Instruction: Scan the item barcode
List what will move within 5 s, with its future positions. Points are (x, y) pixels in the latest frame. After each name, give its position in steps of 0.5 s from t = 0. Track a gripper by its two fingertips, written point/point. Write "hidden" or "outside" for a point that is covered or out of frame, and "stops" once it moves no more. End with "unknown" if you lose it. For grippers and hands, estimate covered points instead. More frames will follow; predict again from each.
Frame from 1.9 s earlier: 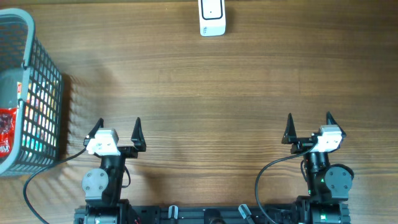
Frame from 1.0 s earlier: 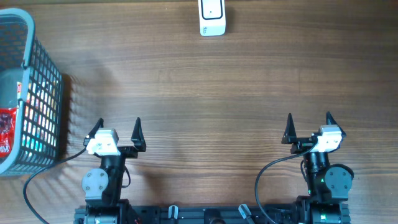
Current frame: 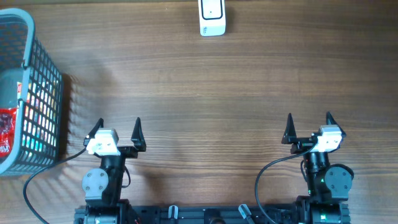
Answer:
robot's left gripper: (104, 119)/(137, 119) (104, 119)/(137, 119) (104, 119)/(137, 119) (149, 120)/(170, 145) (105, 74)/(143, 87) outside outside (14, 119)/(32, 97) (29, 117)/(33, 114) outside (169, 87)/(172, 86)

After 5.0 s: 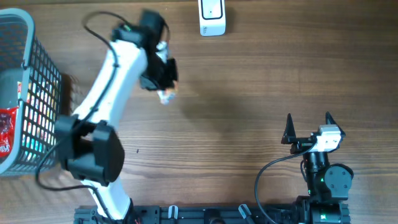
orange tissue pack: (167, 91) (187, 110) (190, 113) stops
red snack bag: (5, 131) hidden hidden (5, 131) (5, 131) (5, 131) hidden (26, 101) (27, 101) (28, 101) (14, 85)
robot's left gripper: (169, 87)/(172, 86) (105, 45)/(137, 28) outside outside/(18, 120) outside/(22, 118) outside/(18, 124) (6, 123)/(6, 123) outside outside/(5, 78) (14, 115)/(34, 93) (25, 98)/(25, 98)

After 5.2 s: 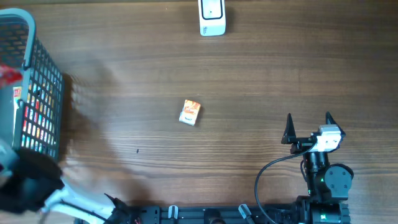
orange tissue pack: (190, 113) (190, 113) (197, 114) (197, 114) (197, 114) (197, 114) (197, 114) (195, 118) (193, 123) stops
red snack bag: (4, 75) (116, 55) (172, 114) stops
pale yellow pouch with blue edges: (34, 118) (34, 118) (34, 118) (34, 118) (34, 118) (33, 80) (33, 42) (116, 55) (221, 81) stops
robot's left gripper: outside (116, 56)/(116, 56) (159, 114)/(186, 108) outside outside/(8, 89) (27, 119)/(29, 118) outside (198, 60)/(200, 59) (135, 11)/outside outside (23, 159)/(35, 130)

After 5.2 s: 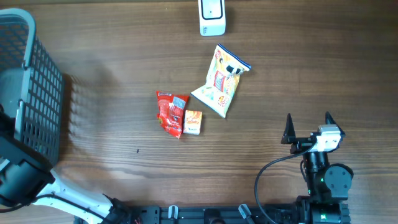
teal tissue pack: hidden hidden (69, 71) (195, 110) (213, 127) stops
robot's left gripper: (32, 159)/(41, 137) outside (89, 48)/(89, 48) (183, 102)/(211, 94) (120, 122)/(154, 108) (106, 164)/(142, 156) (102, 134)/(140, 143) (110, 120)/(144, 126) (106, 116)/(139, 118) (104, 119)/(136, 119) (97, 120)/(131, 118)

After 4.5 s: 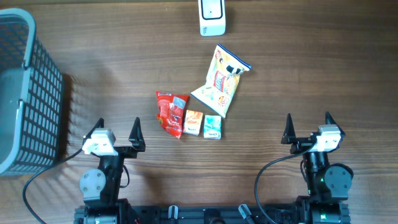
robot's left gripper: (104, 119)/(136, 119) (97, 120)/(131, 118) (91, 122)/(125, 118) (91, 122)/(125, 118) (91, 122)/(125, 118) (91, 122)/(125, 118) (91, 122)/(125, 118) (91, 122)/(126, 118) (123, 114)/(154, 125) (123, 75)/(149, 79) (107, 103)/(133, 86)
robot's right gripper: (290, 114)/(325, 113) (290, 114)/(325, 113) (290, 114)/(325, 113) (290, 114)/(325, 113) (290, 114)/(325, 113) (290, 114)/(325, 113) (274, 120)/(288, 117) (274, 78)/(297, 77) (247, 74)/(271, 83) (221, 73)/(247, 79) (201, 86)/(222, 87)

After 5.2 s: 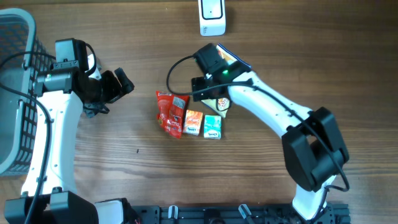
pale yellow pouch with blue edges: (221, 81) (213, 86) (229, 87) (246, 87) (259, 89) (262, 95) (256, 98) (254, 100) (260, 109) (258, 108) (248, 108)
teal tissue pack: (213, 127) (213, 127) (211, 129) (209, 132) stops
robot's right gripper: (197, 91)/(218, 88) (200, 92)/(215, 88) (203, 81)/(204, 81) (226, 86)/(227, 88) (287, 77)/(298, 85) (265, 97)/(265, 97) (276, 116)/(276, 116) (266, 99)/(267, 99) (262, 81)/(291, 87) (278, 93)/(291, 109) (258, 91)/(268, 100)

